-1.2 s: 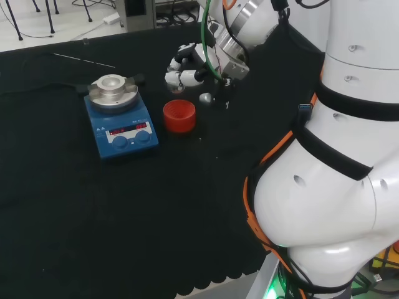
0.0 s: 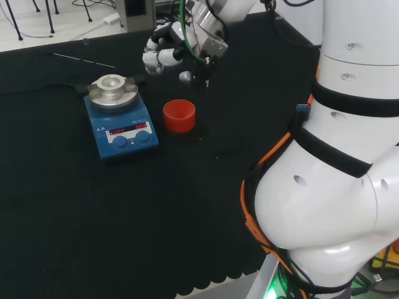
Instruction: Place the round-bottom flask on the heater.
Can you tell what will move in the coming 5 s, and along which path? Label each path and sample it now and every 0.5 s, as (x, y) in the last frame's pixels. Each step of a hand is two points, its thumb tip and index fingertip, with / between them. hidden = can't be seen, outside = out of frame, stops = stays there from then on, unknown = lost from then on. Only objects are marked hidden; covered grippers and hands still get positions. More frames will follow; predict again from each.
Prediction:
clear round-bottom flask: (153, 65) (133, 61) (117, 64) (110, 67) (107, 69) (107, 71) (108, 73) (110, 75) stops
five-fingered robot hand: (146, 58)/(148, 50) (126, 54)/(128, 46) (109, 57)/(111, 49) (103, 59)/(105, 52) (99, 62)/(101, 54) (100, 64)/(101, 56) (101, 67)/(103, 58) (103, 69)/(105, 61) (104, 71)/(105, 63) (105, 73)/(106, 65) (106, 72)/(109, 64)

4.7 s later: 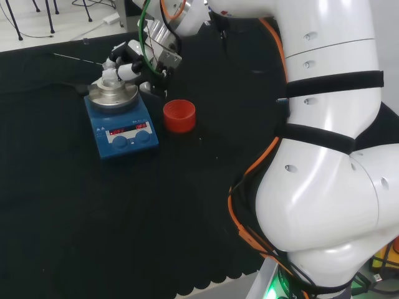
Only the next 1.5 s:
five-fingered robot hand: (105, 74)/(107, 66) (107, 71)/(110, 62) (108, 68)/(111, 54) (108, 65)/(112, 45)

